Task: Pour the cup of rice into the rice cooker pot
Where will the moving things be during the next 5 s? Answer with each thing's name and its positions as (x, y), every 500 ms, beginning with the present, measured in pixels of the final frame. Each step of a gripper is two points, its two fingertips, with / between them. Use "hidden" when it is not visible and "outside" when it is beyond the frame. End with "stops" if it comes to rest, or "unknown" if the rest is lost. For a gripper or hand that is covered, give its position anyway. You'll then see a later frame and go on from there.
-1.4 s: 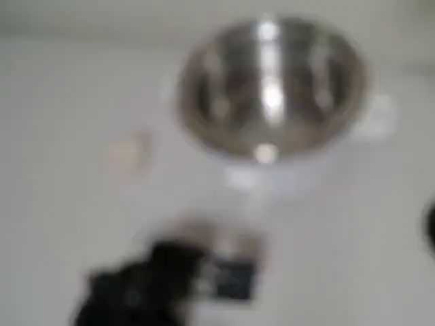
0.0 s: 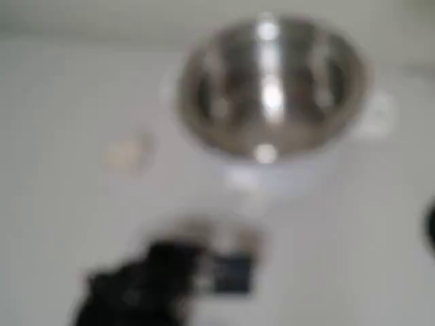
clear plastic cup: (128, 153) (128, 153) (128, 153) (129, 153) (132, 150) (134, 148) (133, 146) (133, 143) (132, 134) (131, 126) (134, 103)
black robot gripper: (188, 250)/(191, 260) (150, 228)/(179, 226) (111, 206)/(167, 192) (92, 187)/(160, 166) (102, 175)/(159, 152) (111, 164)/(158, 141) (114, 159)/(153, 138) (117, 153)/(148, 135) (115, 144)/(148, 126) (114, 135)/(149, 116) (116, 111)/(155, 94)

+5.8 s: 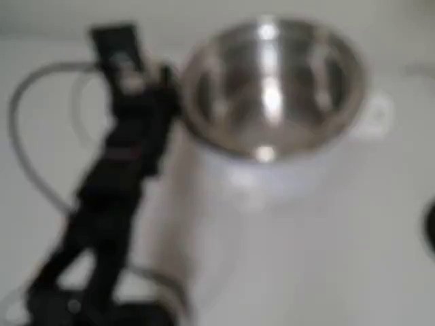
clear plastic cup: (142, 75) (175, 51) (207, 27) (228, 20) (245, 34) (247, 50) (238, 44) (201, 25) (126, 21) (105, 73) (126, 132)
black robot gripper: (122, 79)/(166, 67) (150, 42)/(196, 48) (178, 6)/(226, 29) (209, 0)/(227, 42) (232, 0)/(232, 57) (239, 0)/(231, 67) (233, 0)/(226, 61) (183, 0)/(199, 43) (98, 12)/(142, 34) (82, 72)/(127, 76) (105, 136)/(148, 128)

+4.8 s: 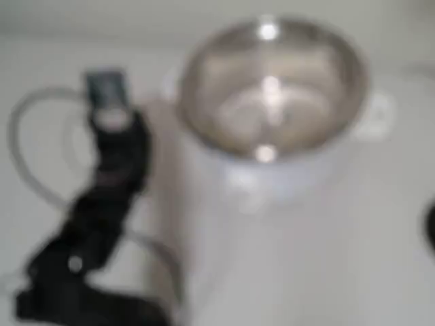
clear plastic cup: (115, 117) (143, 154) stops
black robot gripper: (92, 120)/(138, 113) (123, 162)/(163, 149) (125, 163)/(162, 149) (118, 179)/(168, 162) (106, 178)/(167, 162) (107, 175)/(164, 162) (147, 210)/(179, 207) (186, 244)/(194, 253) (195, 252)/(198, 263) stops

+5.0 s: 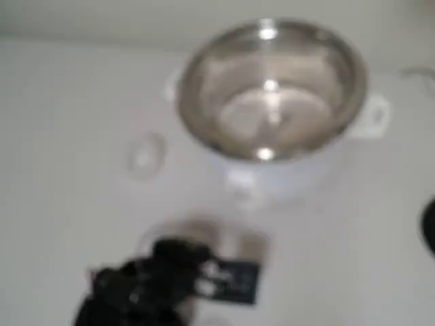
clear plastic cup: (145, 155) (145, 155) (145, 155) (145, 155) (145, 155) (144, 158) (142, 157) (142, 155) (149, 154) (156, 149) (150, 154)
black robot gripper: (195, 252)/(198, 263) (195, 252)/(198, 263) (195, 252)/(198, 263) (195, 252)/(198, 263) (195, 252)/(198, 263) (195, 254)/(197, 264) (193, 254)/(195, 265) (193, 253)/(195, 264) (198, 250)/(201, 261) (205, 247)/(207, 258) (199, 250)/(202, 261)

